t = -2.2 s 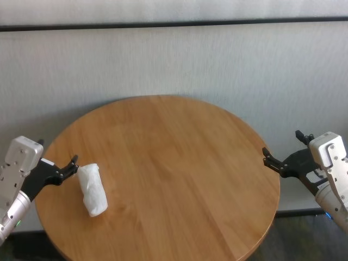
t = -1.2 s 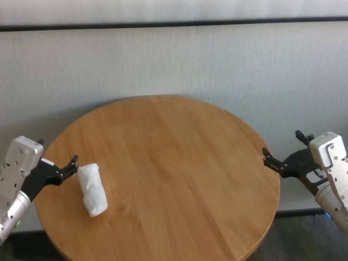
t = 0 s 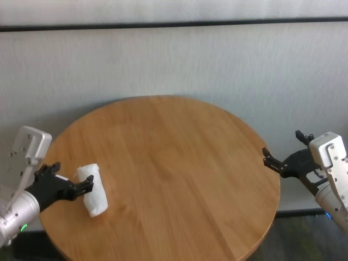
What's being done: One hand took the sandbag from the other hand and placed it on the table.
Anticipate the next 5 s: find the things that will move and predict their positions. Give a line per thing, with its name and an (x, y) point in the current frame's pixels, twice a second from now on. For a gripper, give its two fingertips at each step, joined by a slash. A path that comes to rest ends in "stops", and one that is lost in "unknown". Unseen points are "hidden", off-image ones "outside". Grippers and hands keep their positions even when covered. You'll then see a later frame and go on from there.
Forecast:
robot's left gripper: (55, 152)/(87, 165) (60, 170)/(93, 177) (67, 175)/(101, 180) (73, 178)/(107, 182) (76, 183)/(109, 187) (75, 184)/(108, 188) (77, 184)/(109, 187) (77, 183)/(110, 187) (76, 184)/(108, 188) (74, 185)/(106, 188) (72, 186)/(105, 188)

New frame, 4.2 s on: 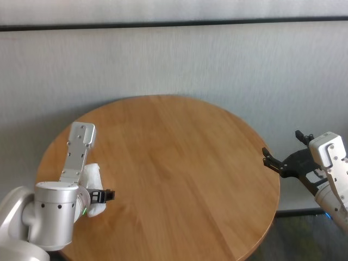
white sandbag: (92, 190) (92, 190) (92, 190) (91, 190) (89, 190) (89, 190) (89, 190) (89, 187) (112, 161) (148, 145) (183, 129)
robot's left gripper: (75, 185)/(107, 188) (73, 185)/(106, 188) (72, 186)/(104, 188) (74, 186)/(103, 188) (78, 186)/(99, 188) (80, 186)/(97, 188) (81, 186)/(97, 188) (83, 182)/(99, 183) (101, 157)/(117, 161) (141, 124)/(157, 132) (179, 115)/(195, 126)

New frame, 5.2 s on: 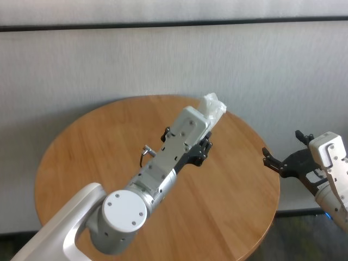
robot's right gripper: (263, 151)/(293, 135) (263, 151)/(293, 135) (263, 150)/(293, 135) (260, 140)/(290, 123) (249, 129)/(279, 113) (236, 119)/(264, 107) (224, 110)/(246, 106) (208, 111)/(225, 111) (197, 112)/(213, 112) (194, 110)/(210, 112) (191, 111)/(206, 113)

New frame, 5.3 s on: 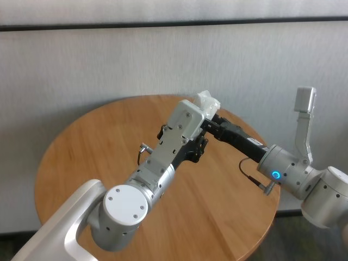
white sandbag: (194, 120) (194, 120) (194, 120) (194, 120) (195, 120) (195, 120) (195, 120) (196, 120) (197, 120) (200, 121) (208, 118)
robot's left gripper: (190, 113)/(205, 123) (190, 113)/(205, 123) (190, 113)/(205, 123) (190, 113)/(205, 123) (190, 113)/(205, 123) (190, 113)/(205, 123) (190, 113)/(205, 123) (189, 112)/(206, 123) (186, 110)/(209, 125) (183, 108)/(213, 128) (179, 107)/(210, 128)
robot's right gripper: (190, 112)/(206, 114) (191, 113)/(206, 114) (191, 112)/(204, 114) (193, 112)/(203, 113) (194, 112)/(202, 113) (194, 112)/(203, 113) (194, 111)/(202, 113) (194, 111)/(202, 112) (194, 110)/(203, 112) (197, 110)/(207, 111) (204, 106)/(215, 107)

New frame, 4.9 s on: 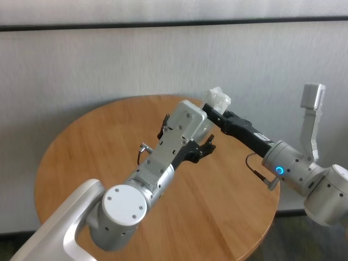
white sandbag: (206, 119) (214, 116) (226, 120) (230, 133) (234, 145) (237, 158) (236, 160) (235, 161) (231, 162) (224, 163) (224, 163)
robot's left gripper: (180, 108)/(211, 128) (166, 101)/(198, 120) (149, 95)/(183, 111) (139, 97)/(173, 112) (139, 97)/(172, 112) (140, 97)/(173, 112) (141, 96)/(174, 112) (141, 96)/(174, 112) (141, 96)/(174, 112) (141, 96)/(174, 112) (134, 95)/(167, 110)
robot's right gripper: (203, 107)/(213, 108) (211, 105)/(222, 106) (222, 111)/(235, 111) (230, 120)/(243, 119) (227, 132)/(240, 130) (228, 146)/(241, 142) (227, 152)/(240, 147) (226, 154)/(239, 148) (225, 155)/(239, 148) (222, 156)/(242, 146) (217, 148)/(238, 136)

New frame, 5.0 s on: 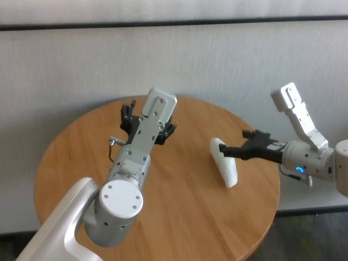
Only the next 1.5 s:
robot's left gripper: (134, 95)/(167, 110) (112, 96)/(147, 108) (95, 96)/(131, 107) (92, 97)/(127, 107)
robot's right gripper: (217, 148)/(238, 136) (197, 131)/(218, 115) (171, 128)/(191, 109) (163, 131)/(183, 112)

